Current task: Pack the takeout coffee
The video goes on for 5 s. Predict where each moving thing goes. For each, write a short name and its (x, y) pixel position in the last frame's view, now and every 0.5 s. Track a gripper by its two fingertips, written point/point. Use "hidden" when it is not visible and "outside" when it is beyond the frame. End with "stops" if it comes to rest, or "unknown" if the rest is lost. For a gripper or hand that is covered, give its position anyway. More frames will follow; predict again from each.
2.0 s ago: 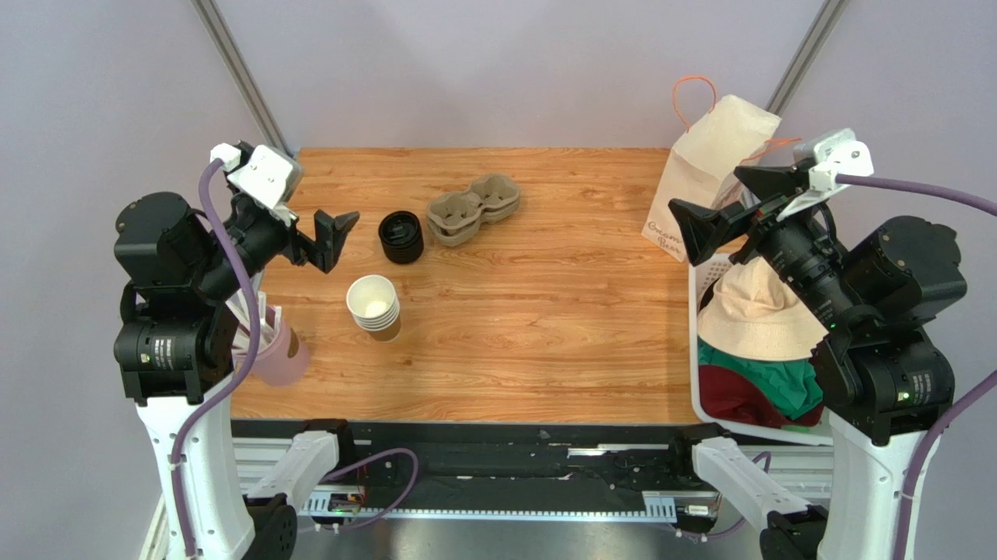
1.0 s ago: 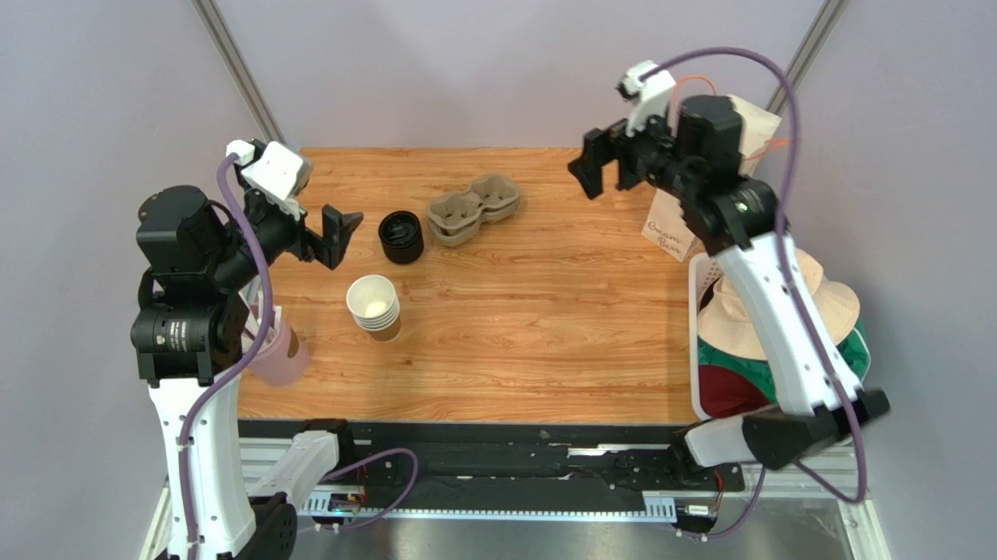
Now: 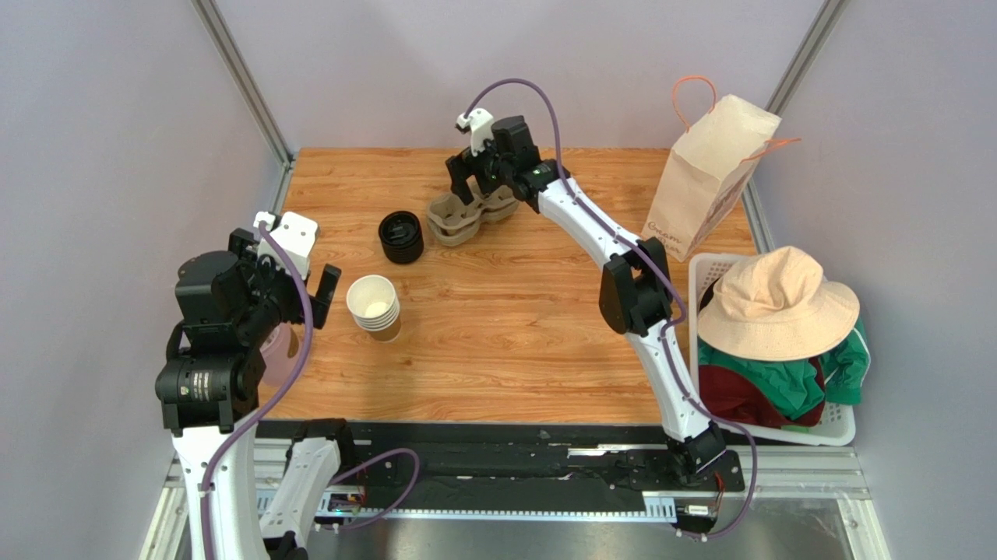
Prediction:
robot's right gripper: (458, 188)/(488, 166) (466, 205)/(493, 186) (464, 211)/(489, 193) (466, 215)/(484, 202) (468, 212)/(481, 203) (468, 198)/(483, 188) (467, 197)/(484, 187) (468, 202)/(487, 190) (473, 206)/(485, 198) stops

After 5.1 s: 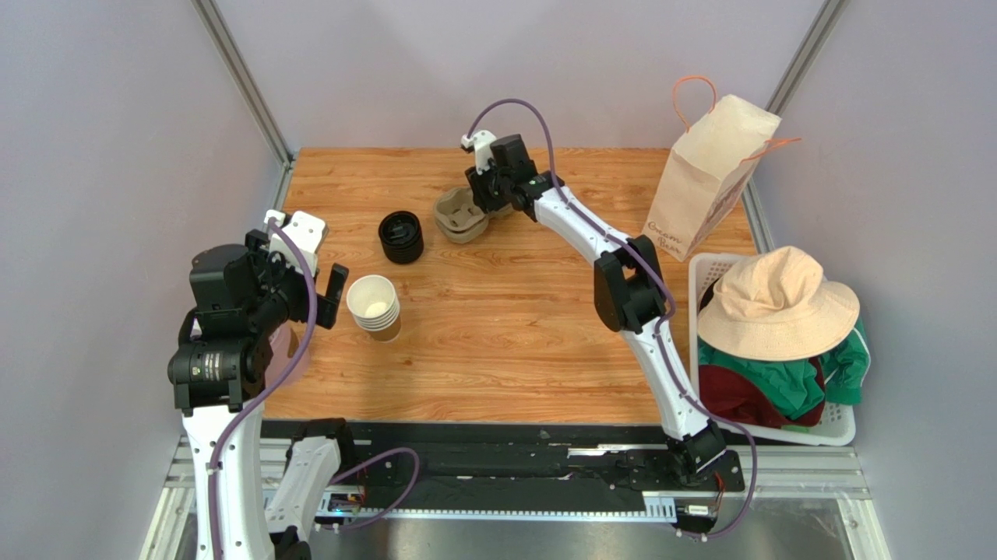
brown pulp cup carrier: (478, 201) (475, 204) (481, 182) (575, 96) (744, 86) (846, 149) (869, 178) (874, 186) (860, 188) (843, 171) (796, 132)
robot's left gripper: (290, 266)/(340, 286) (291, 265)/(341, 285) (292, 265)/(342, 285) (325, 226)/(368, 254) (433, 115)/(468, 152) (593, 127)/(620, 167) (633, 105)/(663, 140) (666, 140)/(684, 175) (683, 155)/(683, 197) (672, 149)/(676, 188) (618, 120)/(628, 153)
robot's right gripper: (477, 201)/(485, 196) (473, 202)/(481, 196) (478, 185)/(486, 181) (526, 100)/(536, 94) (763, 74)/(782, 73) (827, 154)/(846, 157) (861, 179)/(880, 184) (853, 181)/(872, 186) (841, 186)/(860, 191) (833, 170)/(850, 174) (788, 132)/(801, 134)

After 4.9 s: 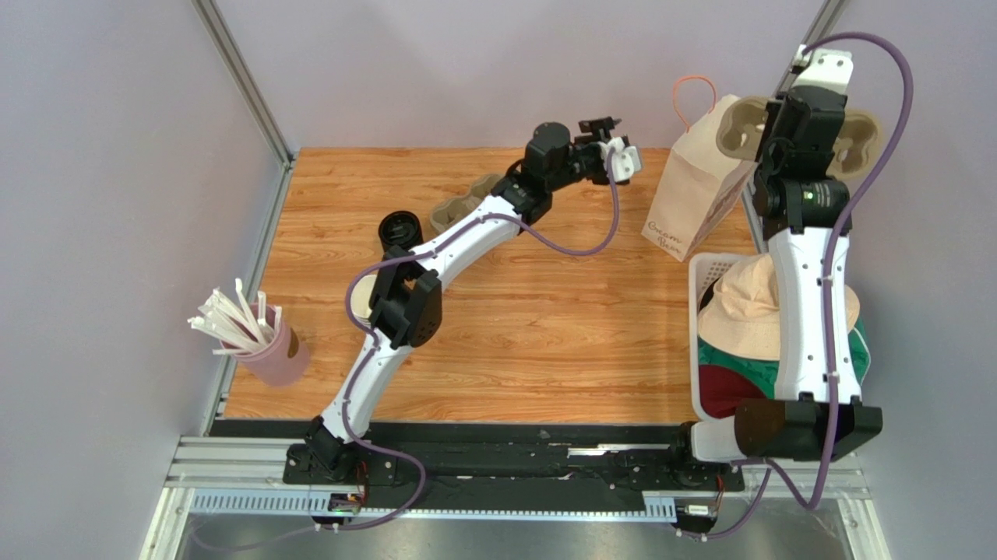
brown pulp cup carrier: (799, 137) (771, 92) (738, 125) (725, 140) (715, 136) (683, 152) (633, 175) (626, 149) (672, 109) (701, 117) (695, 130)
paper bag with orange handles: (707, 176) (706, 177) (701, 179) (693, 176) (683, 170) (651, 192) (605, 215) (598, 219) (600, 219) (597, 218) (587, 221)
robot's left gripper: (621, 123)/(631, 156) (584, 149)/(592, 168) (502, 151)/(511, 163) (469, 142)/(479, 153) (470, 146)/(480, 157) (471, 147)/(481, 158) (476, 151)/(486, 161) (496, 145)/(506, 156) (531, 166)/(541, 175) (548, 180)/(548, 180) (548, 172)/(548, 172)
robot's right gripper: (789, 137)/(802, 139) (764, 96)/(777, 94) (731, 133)/(741, 128) (719, 146)/(728, 142) (714, 140)/(722, 135) (686, 159)/(692, 153) (627, 182)/(633, 176) (628, 147)/(635, 140) (683, 102)/(694, 96) (686, 132)/(697, 126) (686, 138)/(697, 132)

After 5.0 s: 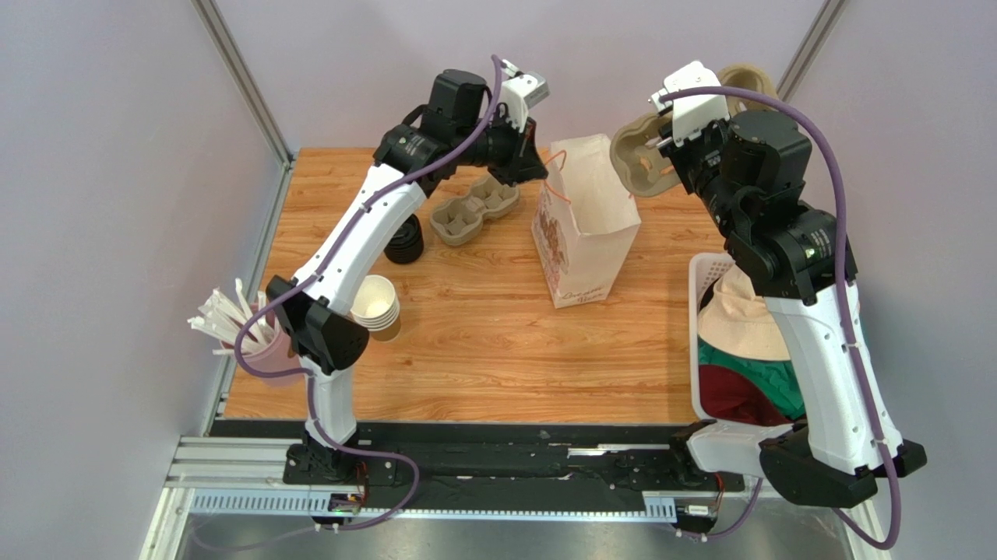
brown pulp cup carrier: (695, 131) (699, 126) (692, 138) (662, 162) (617, 194) (580, 225) (566, 250) (558, 266) (553, 272) (553, 265) (552, 259)
paper bag with orange handles: (586, 221) (565, 243) (548, 279) (574, 307) (560, 308) (557, 307) stops
robot's left gripper: (548, 173)/(548, 173) (544, 190)/(544, 190) (548, 215)/(548, 215) (545, 233)/(545, 233) (520, 213)/(521, 216) (515, 201)/(520, 208) (516, 191)/(522, 198) stops
robot's right gripper: (686, 138)/(697, 132) (694, 129)/(706, 122) (688, 143)/(699, 136) (666, 166)/(676, 157) (624, 200)/(632, 191) (583, 218)/(589, 212) (570, 254)/(577, 248) (563, 263)/(570, 258) (558, 269)/(565, 263) (561, 261)/(568, 257) (556, 253)/(562, 248)

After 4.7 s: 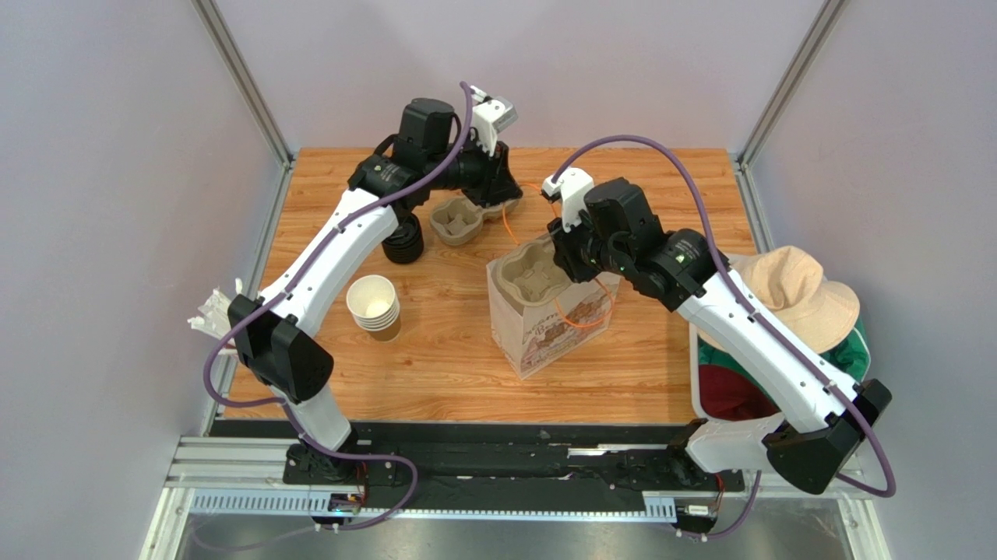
robot's right gripper: (557, 259)/(564, 255) (556, 247)/(563, 242) (560, 261)/(566, 256) (552, 266)/(558, 260) (555, 270)/(561, 264) (554, 280)/(559, 274) (551, 280)/(556, 273) (549, 284)/(554, 277) (552, 283)/(557, 277) (544, 279)/(551, 274) (544, 278)/(551, 274)

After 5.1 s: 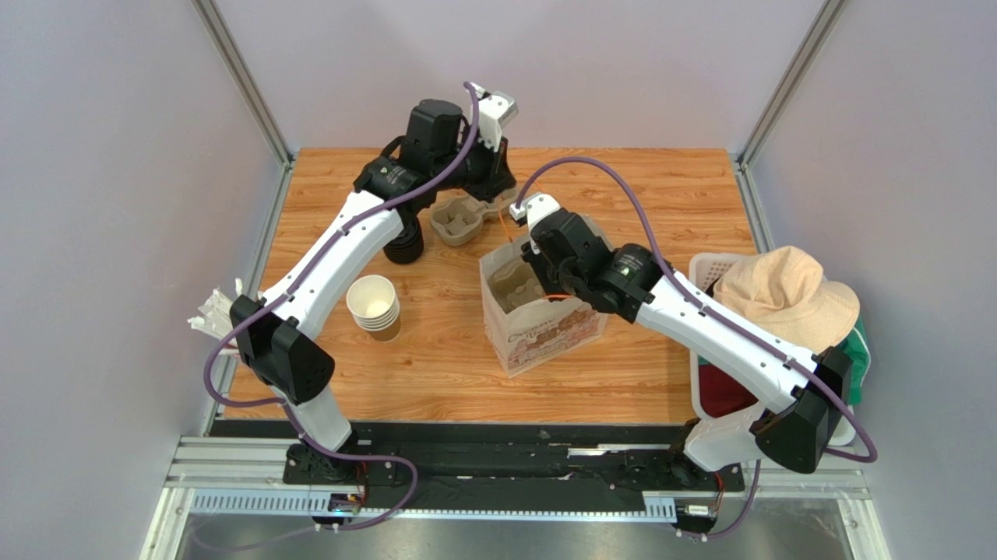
brown pulp cup carrier: (542, 275) (539, 274) (539, 274) (539, 278) (538, 280) (539, 287) (540, 292) (542, 298) (544, 300) (544, 300) (552, 306)
robot's left gripper: (515, 182)/(515, 182) (514, 177)/(514, 177) (517, 181)/(517, 181) (526, 187)/(526, 187) (524, 188)/(524, 188) (522, 187)/(522, 187) (517, 184)/(517, 184) (516, 183)/(516, 183) (516, 183)/(516, 183) (517, 183)/(517, 183) (527, 158)/(527, 158)
robot's right gripper: (544, 279)/(550, 275) (547, 279)/(554, 275) (544, 278)/(550, 274) (542, 276)/(548, 273) (539, 282)/(545, 279) (540, 293)/(546, 290) (535, 294)/(549, 287) (527, 290)/(560, 271) (546, 243)/(586, 205) (561, 313)/(578, 275) (574, 267)/(574, 267)

